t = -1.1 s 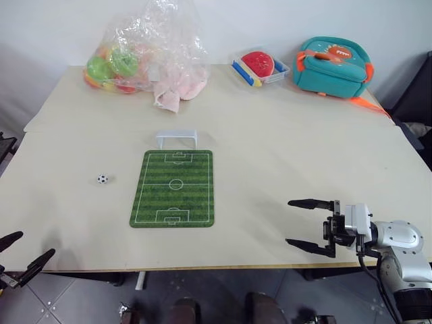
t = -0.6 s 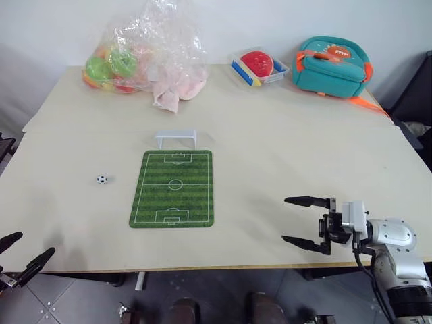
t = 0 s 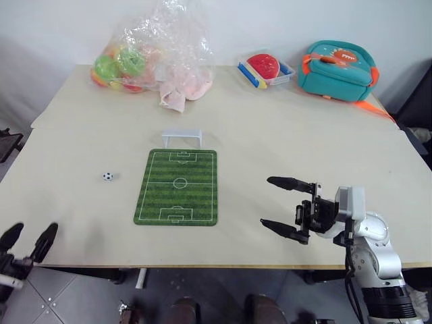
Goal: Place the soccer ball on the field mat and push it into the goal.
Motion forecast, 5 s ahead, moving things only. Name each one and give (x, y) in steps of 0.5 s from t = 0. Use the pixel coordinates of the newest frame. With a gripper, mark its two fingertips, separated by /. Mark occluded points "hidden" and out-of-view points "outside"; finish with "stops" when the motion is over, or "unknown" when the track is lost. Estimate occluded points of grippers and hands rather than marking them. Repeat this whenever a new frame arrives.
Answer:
small soccer ball: (108, 177) (103, 179) (104, 178) (125, 189) (161, 206) (177, 212) (176, 213) (175, 214) (177, 213) (179, 212) (179, 186)
left gripper: (22, 223)/(56, 223) (72, 167)/(102, 174) (91, 173)/(113, 178) (121, 185)/(134, 190) (161, 201)/(166, 211) (176, 203)/(178, 218) (167, 196)/(169, 220) (159, 189)/(161, 221) (165, 211)/(168, 232) (187, 227)/(189, 232) (162, 214)/(164, 219)
right gripper: (267, 180)/(260, 220) (266, 186)/(261, 225) (265, 186)/(258, 224) (269, 190)/(263, 230) (275, 199)/(273, 240) (277, 206)/(277, 248) (274, 211)/(274, 253) (272, 217)/(272, 259) (268, 208)/(266, 249) (264, 198)/(259, 240) (268, 187)/(256, 223)

